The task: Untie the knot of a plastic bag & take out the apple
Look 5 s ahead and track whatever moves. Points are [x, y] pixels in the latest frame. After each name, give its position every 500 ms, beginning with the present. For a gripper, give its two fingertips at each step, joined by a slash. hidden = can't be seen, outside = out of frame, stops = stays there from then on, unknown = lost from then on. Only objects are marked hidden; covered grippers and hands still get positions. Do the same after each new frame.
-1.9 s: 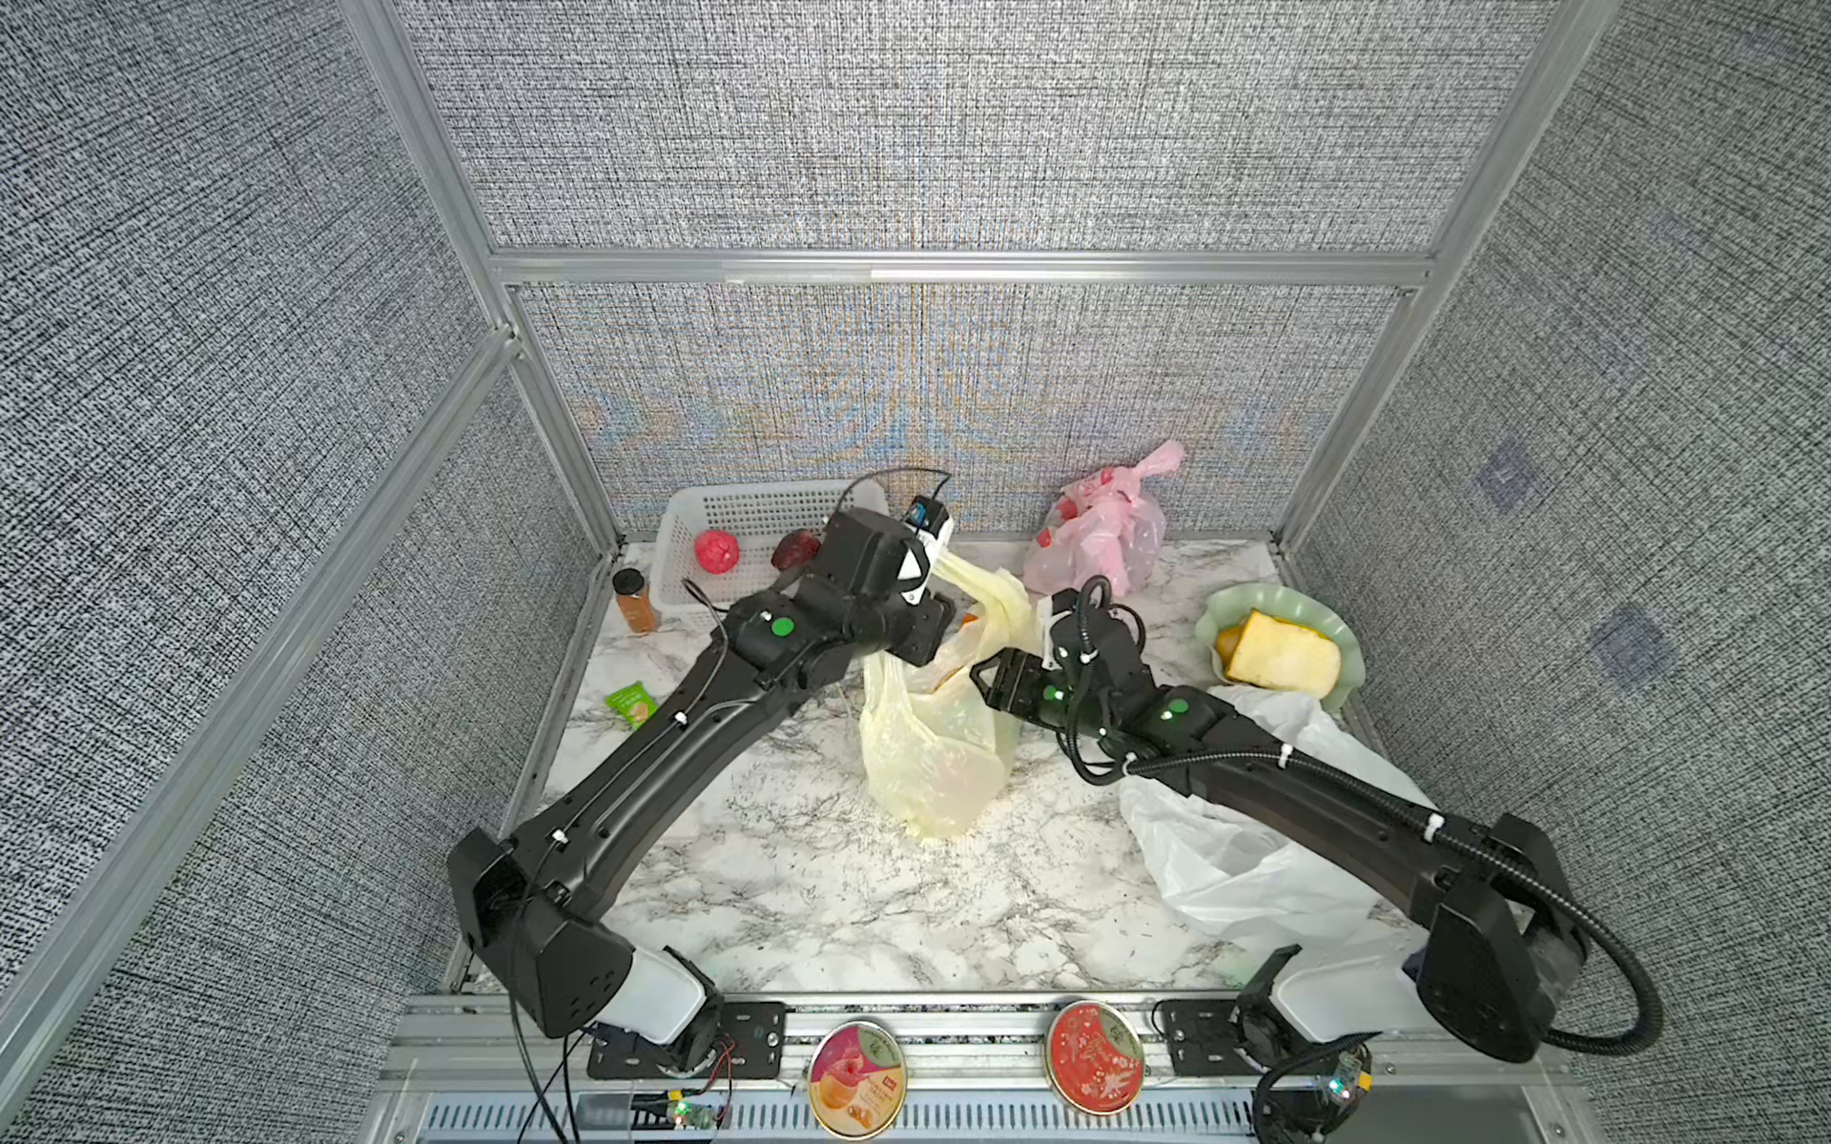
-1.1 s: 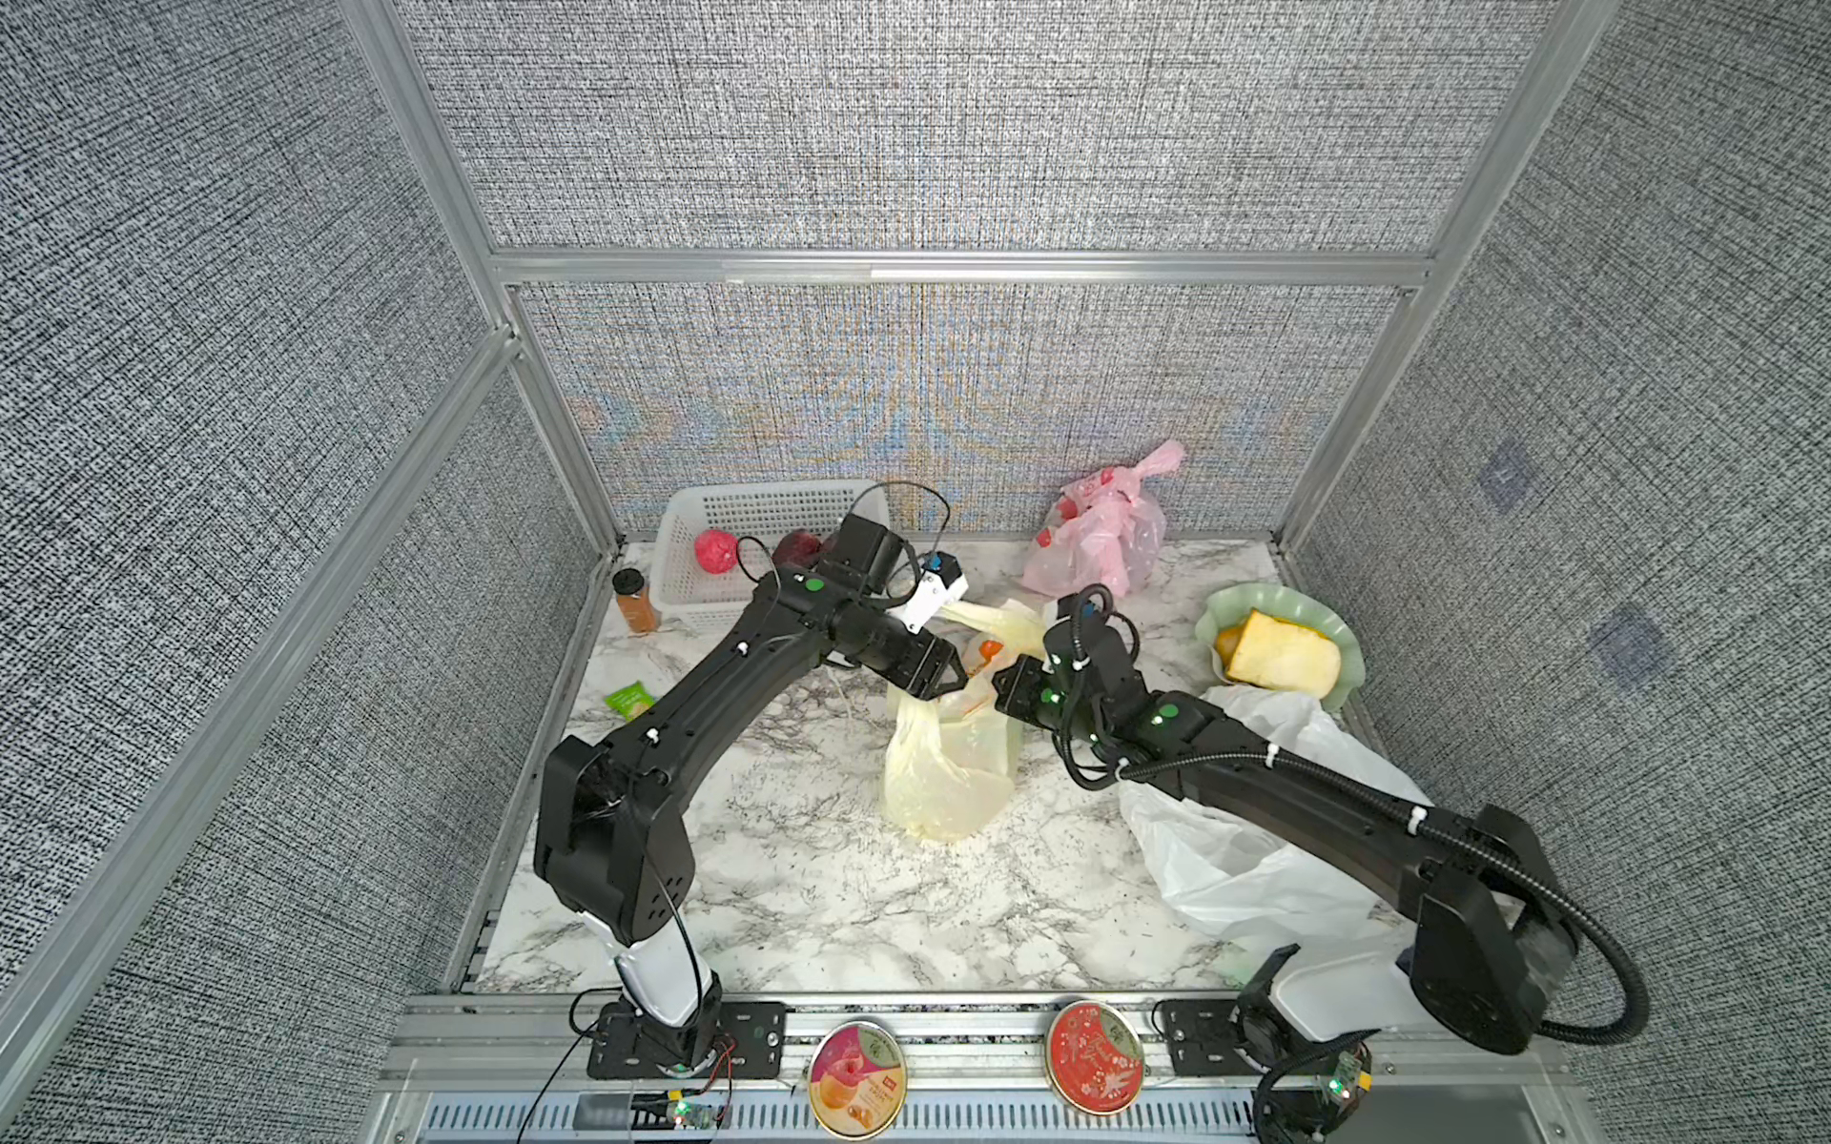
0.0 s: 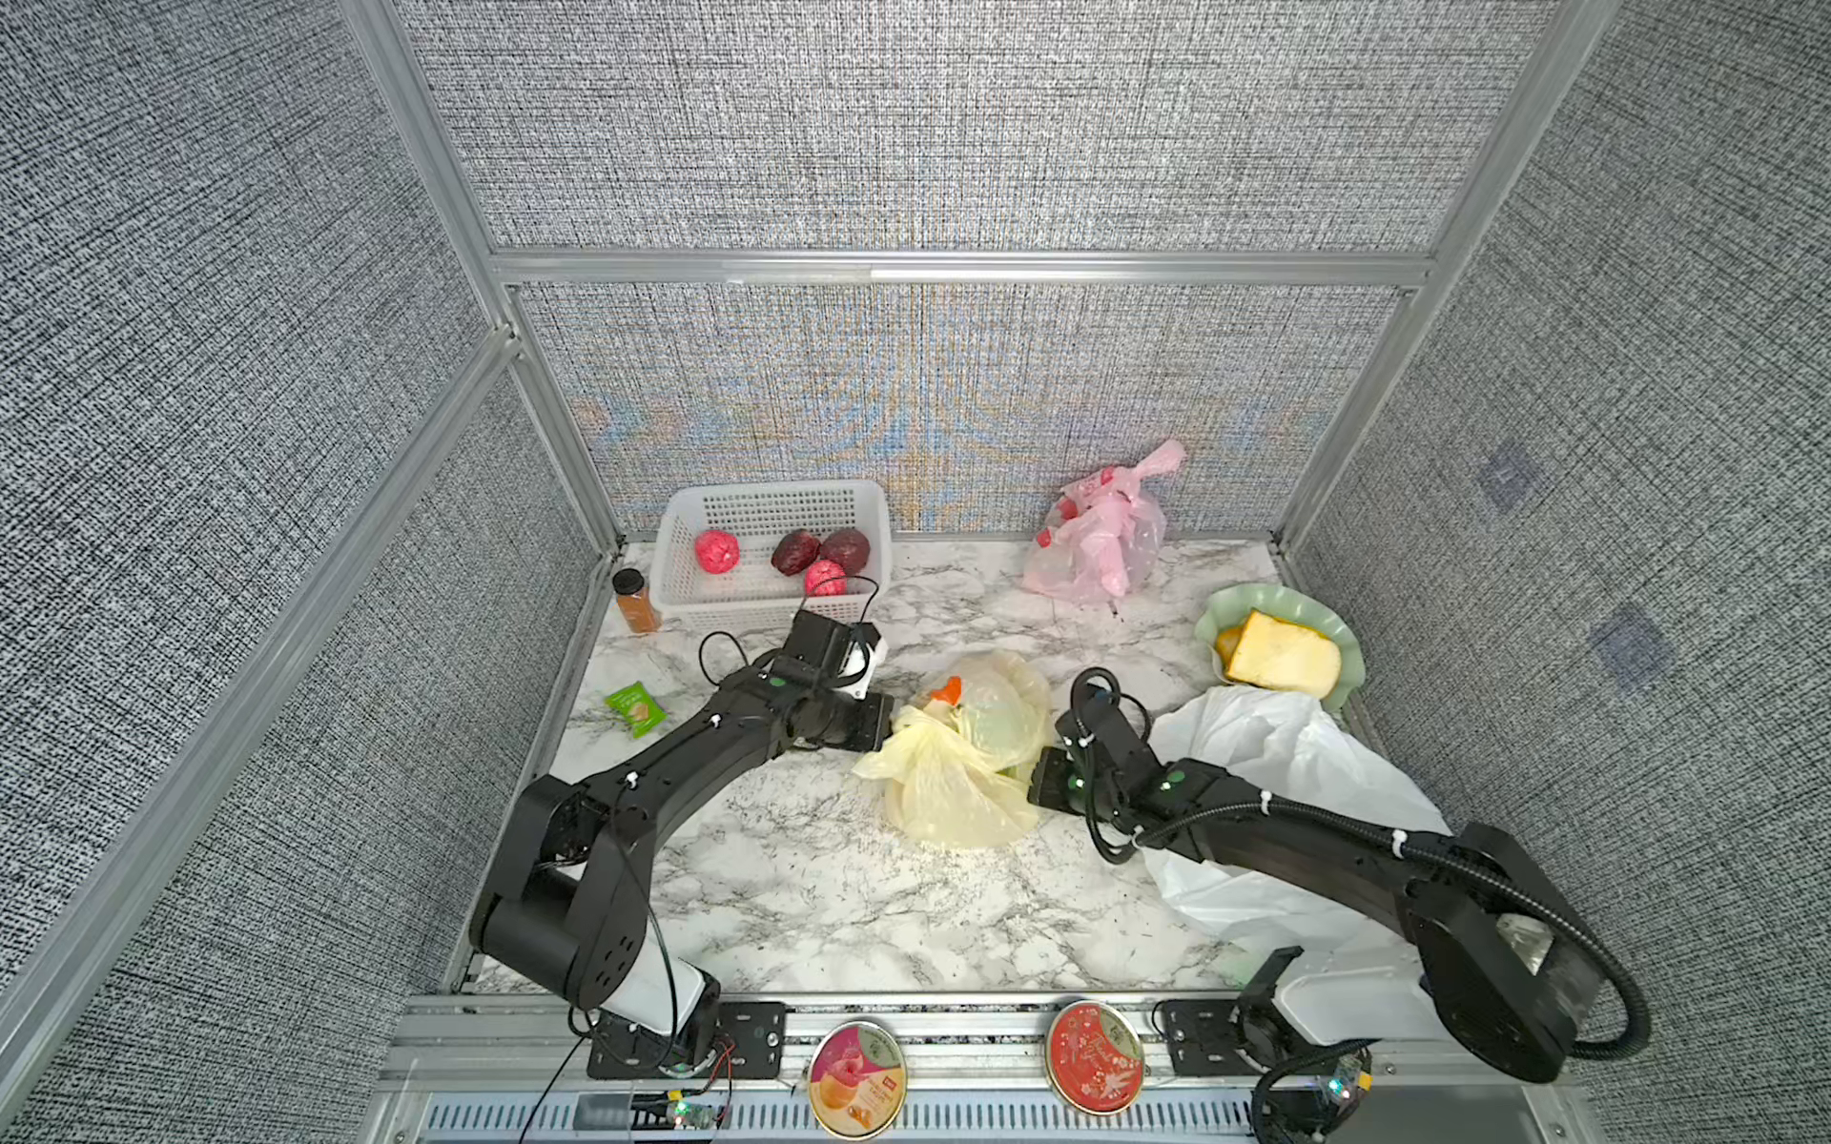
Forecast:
left gripper: [896, 721]/[893, 729] [867, 724]/[864, 732] [858, 686]/[844, 715] [964, 761]/[947, 784] [947, 844]/[933, 861] [978, 786]/[963, 818] [1005, 757]/[984, 792] [1014, 750]/[988, 785] [1006, 745]/[981, 784] [972, 739]/[962, 781] [937, 745]/[945, 783]
right gripper: [1030, 778]/[1030, 786] [1024, 786]/[1027, 795] [1001, 741]/[1004, 752] [1010, 729]/[1013, 741] [1002, 730]/[1004, 741] [1018, 760]/[1019, 771] [1021, 774]/[1021, 785] [1019, 775]/[1019, 786] [1014, 775]/[1014, 786] [1011, 773]/[1011, 784] [1003, 758]/[1003, 770]

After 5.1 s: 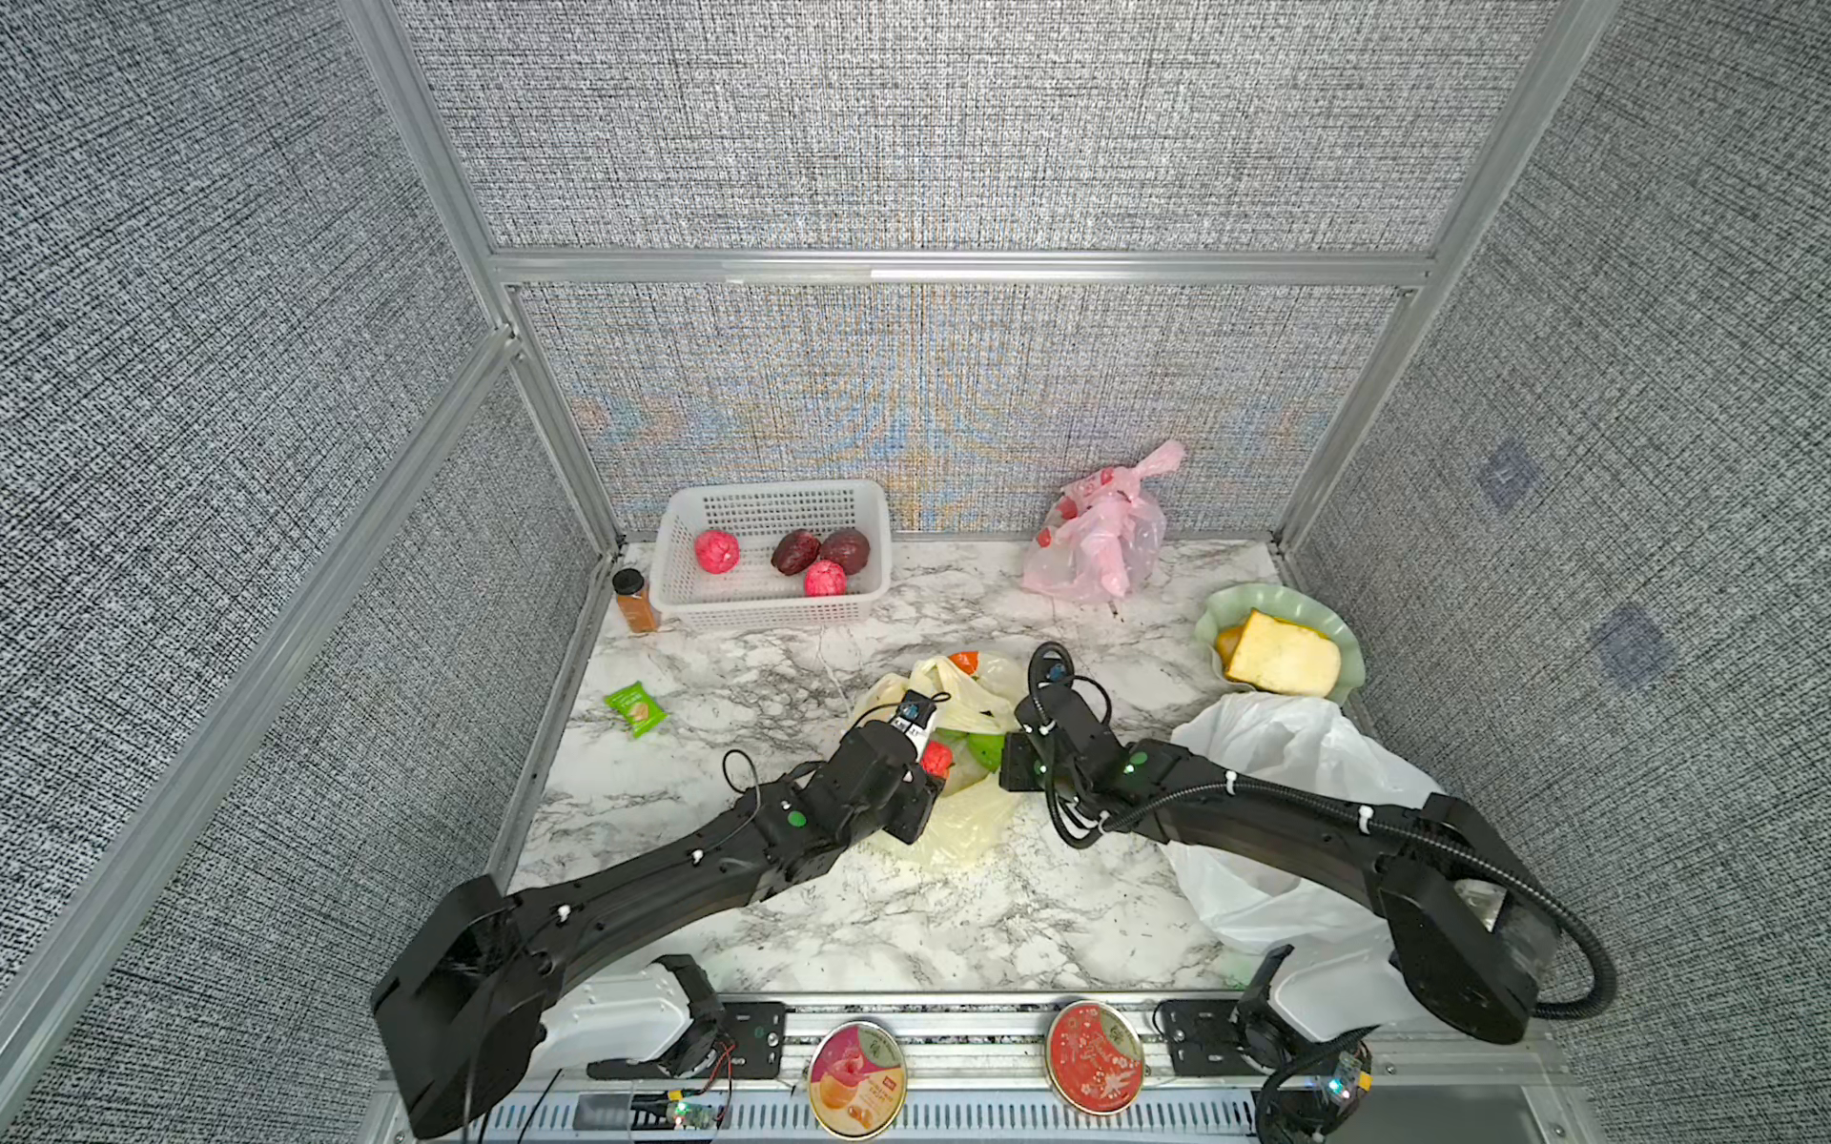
yellow plastic bag: [941, 766] [933, 769] [935, 767] [933, 766] [931, 766] [943, 770] [967, 778] [981, 772] [976, 766] [987, 758] [969, 758]
small red apple: [933, 761] [887, 651] [791, 540] hidden hidden [732, 598] stops
left gripper: [930, 746]/[941, 784] [882, 631]/[896, 679] [785, 525]/[805, 557] [783, 541]/[805, 568] [796, 573]/[816, 595] [878, 697]/[896, 719] [990, 749]/[1001, 781] [1033, 718]/[1024, 758] [1036, 724]/[1027, 764] [1036, 732]/[1027, 769] [995, 732]/[998, 773]
right gripper: [1001, 755]/[1001, 766] [1009, 760]/[1009, 772] [1018, 763]/[1018, 775] [1015, 765]/[1015, 776] [1012, 766]/[1012, 777] [1015, 773]/[1015, 785] [1030, 786]/[1030, 798] [1039, 786]/[1041, 798] [1027, 792]/[1030, 801] stops

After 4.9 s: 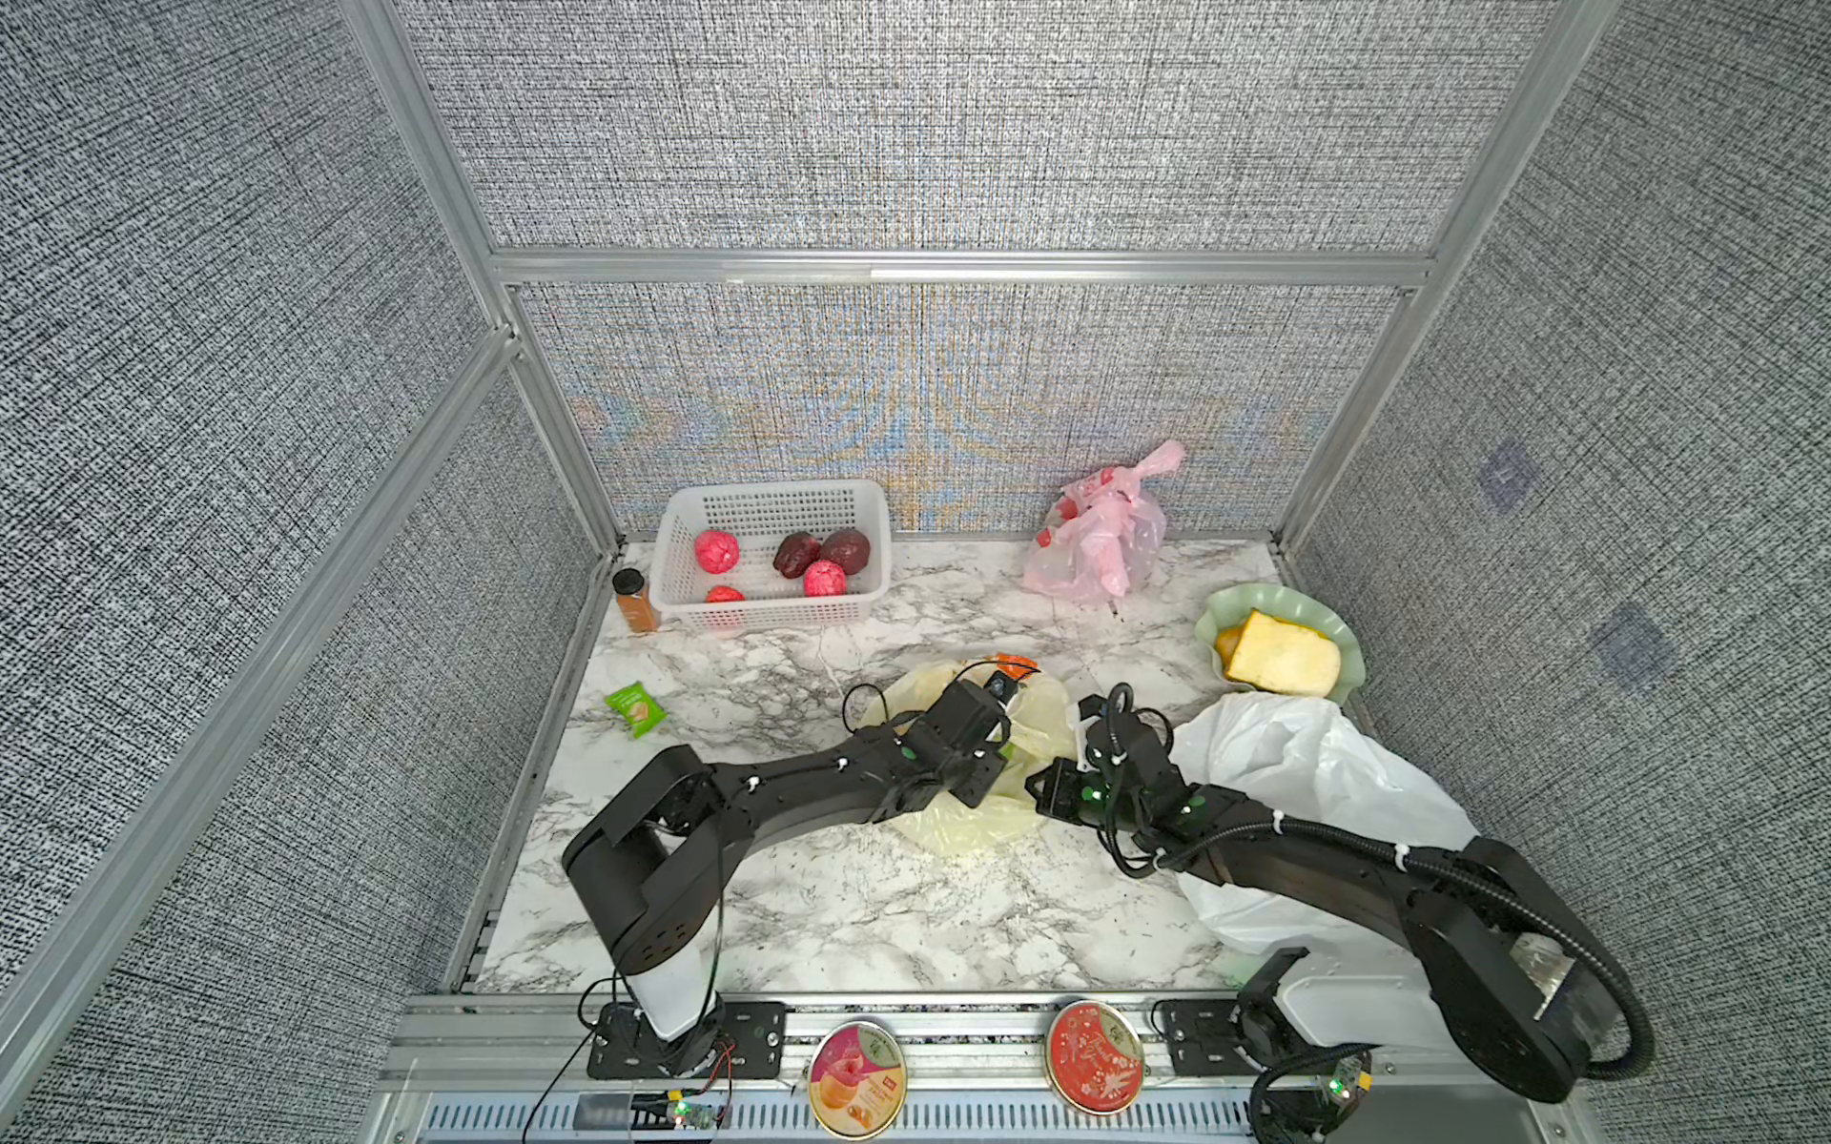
yellow plastic bag: [970, 758] [967, 761] [961, 758] [955, 754] [953, 752] [955, 752] [960, 752] [956, 752] [944, 752] stops
green apple: [996, 758] [970, 755] [961, 724] [884, 626] [795, 533] [755, 519] [768, 557] [778, 572] stops
left gripper: [1001, 732]/[1004, 772] [970, 732]/[973, 778] [953, 704]/[967, 746] [877, 606]/[891, 648] [787, 515]/[805, 547] [748, 502]/[768, 524] [748, 492]/[766, 510] [809, 594]/[832, 603] [915, 700]/[943, 710] [960, 752]/[984, 766] [944, 793]/[955, 804]
right gripper: [1024, 781]/[1027, 792] [1021, 775]/[1024, 786] [1021, 772]/[1024, 784] [1021, 770]/[1024, 782] [1024, 769]/[1026, 781] [1029, 772]/[1032, 783] [1037, 770]/[1040, 781] [1031, 767]/[1032, 779] [1010, 773]/[1012, 783] [997, 774]/[1000, 785] [990, 752]/[1000, 778]

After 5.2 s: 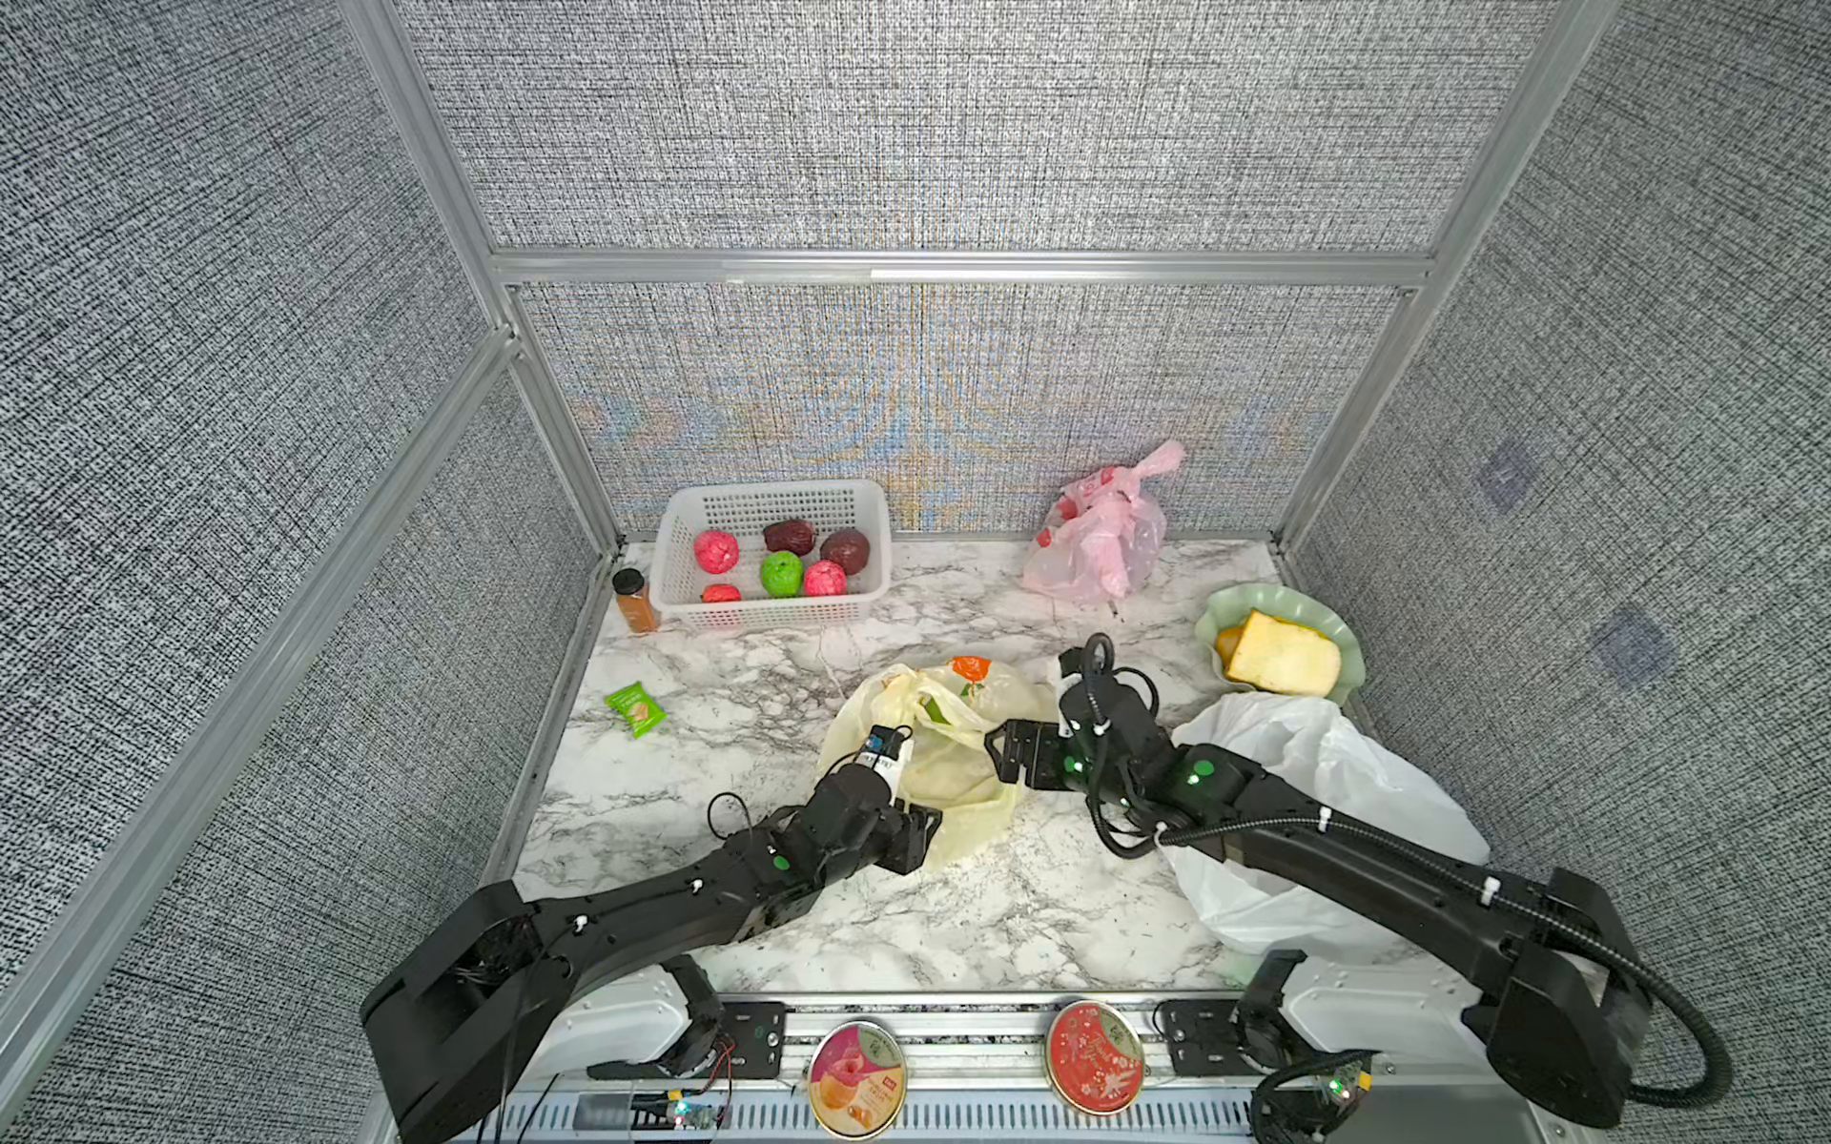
green apple: [935, 712] [941, 712] [951, 705] [938, 735] hidden hidden hidden hidden hidden hidden [900, 733]
left gripper: [935, 812]/[941, 821] [953, 804]/[956, 812] [943, 811]/[945, 820] [934, 786]/[943, 796] [928, 749]/[950, 763] [921, 735]/[953, 761] [919, 733]/[953, 761] [923, 725]/[955, 756] [926, 726]/[958, 757] [913, 721]/[945, 752] [881, 726]/[922, 752]
right gripper: [987, 738]/[1001, 775] [933, 735]/[950, 772] [955, 682]/[968, 712] [972, 742]/[980, 756] [1006, 759]/[1009, 770] [1015, 765]/[1018, 777] [1011, 773]/[1014, 785] [1001, 780]/[1004, 791] [992, 774]/[994, 785] stops

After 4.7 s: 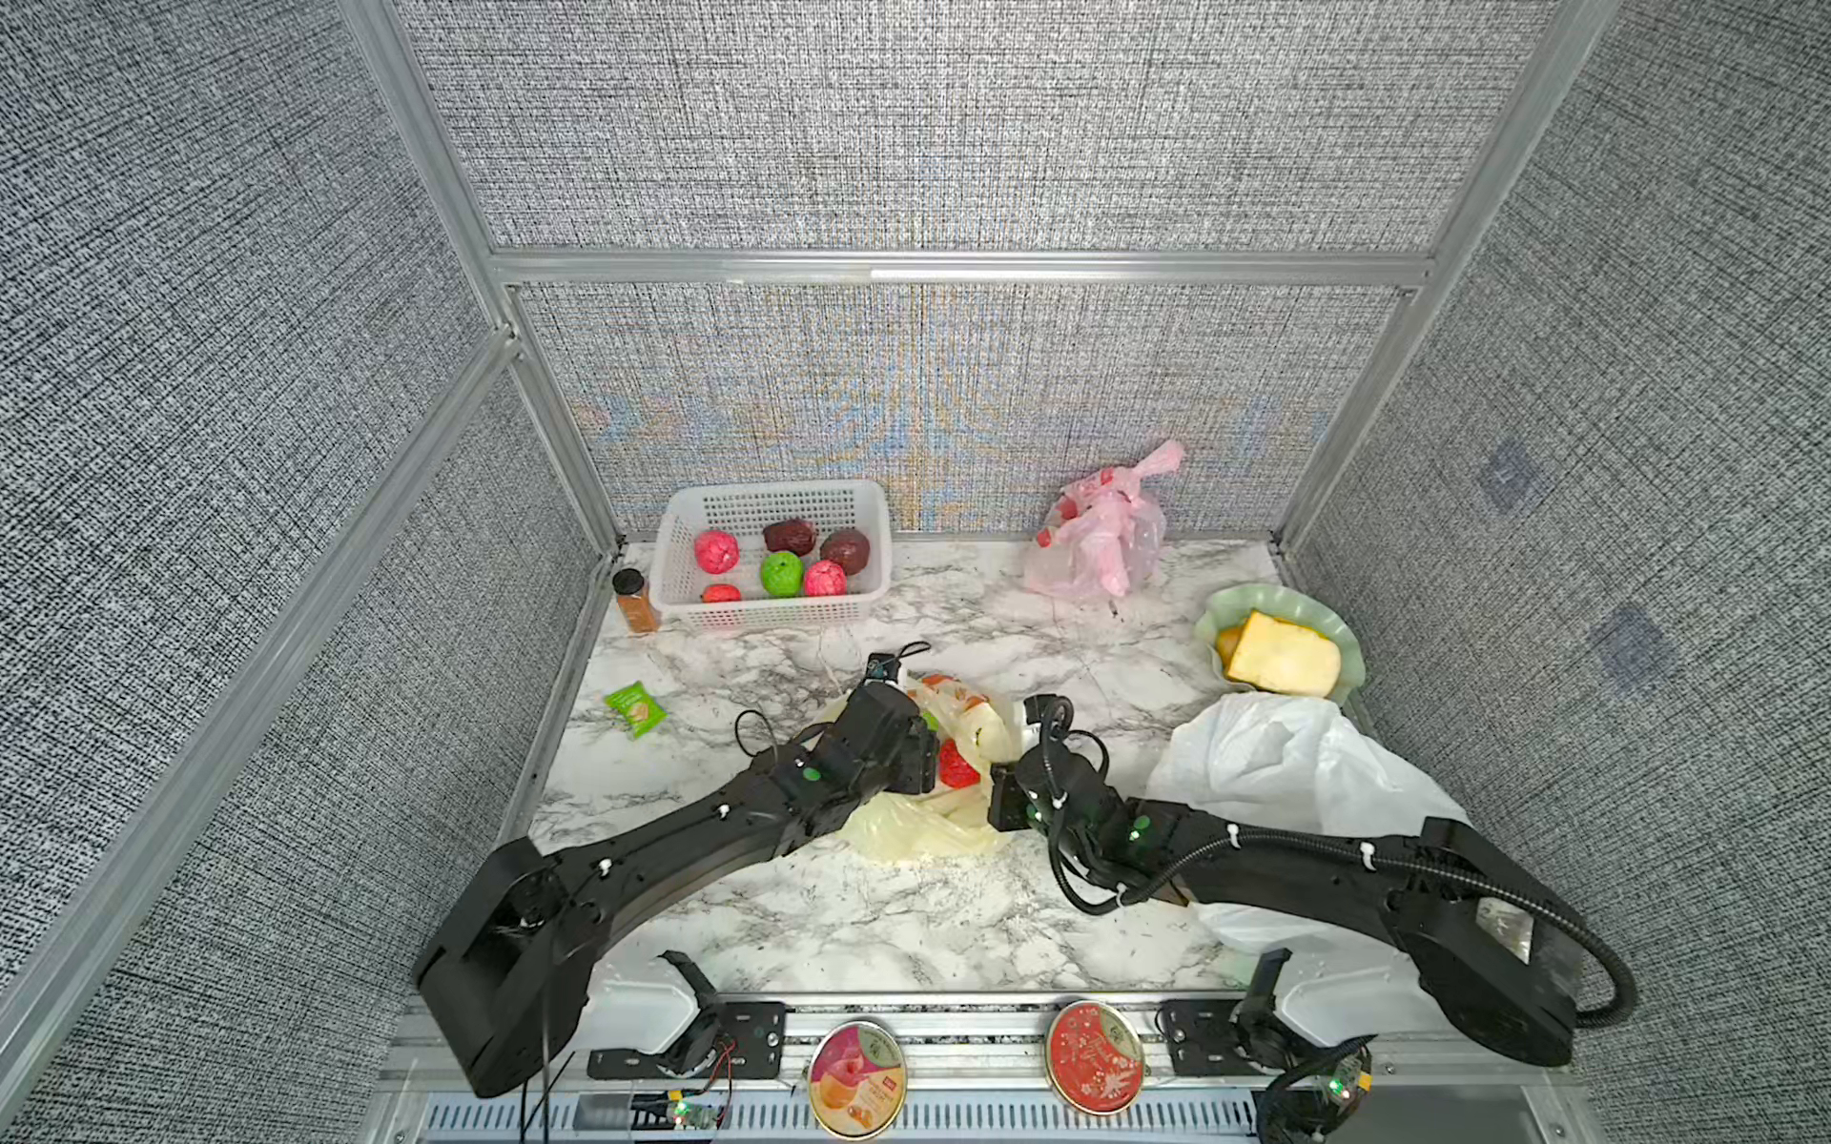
yellow plastic bag: [924, 769] [921, 766] [918, 768] [919, 771] [925, 772] [932, 776] [932, 774] [928, 772] [927, 773] [954, 785] [969, 787]
green apple: [915, 735] [890, 732] [865, 650] [836, 555] [803, 507] [759, 533] [747, 556] stops
left gripper: [901, 721]/[935, 752] [867, 729]/[913, 752] [844, 645]/[886, 672] [818, 549]/[856, 582] [790, 503]/[827, 526] [749, 494]/[786, 507] [735, 476]/[768, 487] [807, 581]/[844, 591] [909, 738]/[949, 750] [974, 777]/[1005, 800] [979, 764]/[1005, 788]
right gripper: [993, 764]/[996, 775] [998, 761]/[1001, 772] [1006, 757]/[1008, 769] [1016, 755]/[1018, 766] [1024, 755]/[1027, 766] [1031, 757]/[1033, 768] [1029, 753]/[1032, 764] [1021, 751]/[1024, 762] [1013, 760]/[1016, 772] [1025, 786]/[1028, 797] [1040, 783]/[1042, 795]

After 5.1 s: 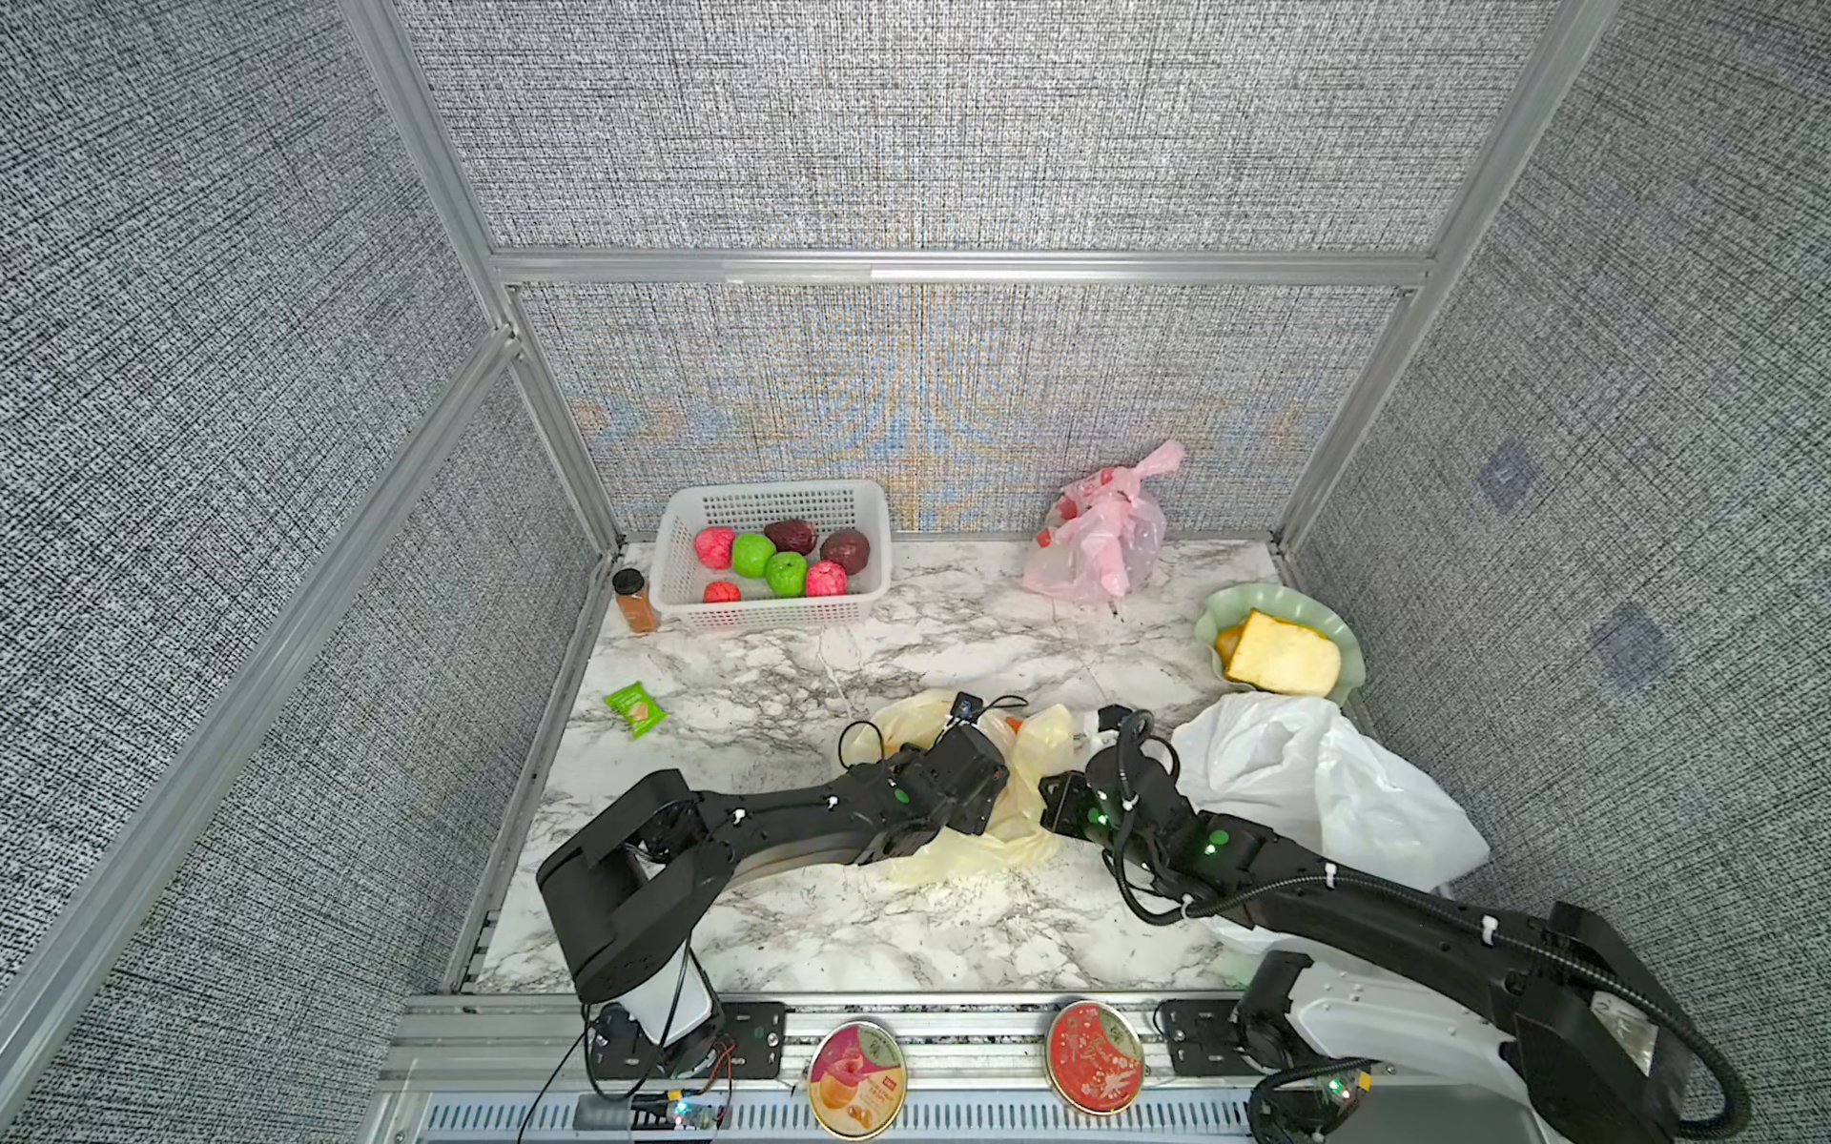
yellow plastic bag: [970, 786] [970, 778] [967, 778] [964, 778] [959, 774] [956, 774] [956, 778] [949, 780] [943, 778] [934, 778] [850, 780]
bright red apple: hidden hidden hidden hidden hidden hidden [981, 715] [942, 665] [844, 542] [845, 552] [847, 570]
left gripper: [978, 764]/[1004, 786] [987, 755]/[1016, 781] [976, 749]/[1004, 775] [964, 744]/[993, 769] [989, 738]/[1005, 769] [1003, 736]/[1007, 771] [987, 717]/[997, 751] [933, 650]/[957, 682] [832, 525]/[863, 545] [815, 496]/[853, 509] [790, 476]/[826, 488]
right gripper: [1041, 781]/[1044, 792] [1030, 786]/[1033, 798] [1034, 779]/[1037, 791] [1039, 772]/[1041, 784] [1033, 767]/[1034, 778] [1030, 765]/[1030, 776] [1025, 768]/[1027, 780] [1019, 769]/[1020, 780] [1023, 781]/[1026, 793] [1017, 781]/[1020, 793] [931, 769]/[934, 781]

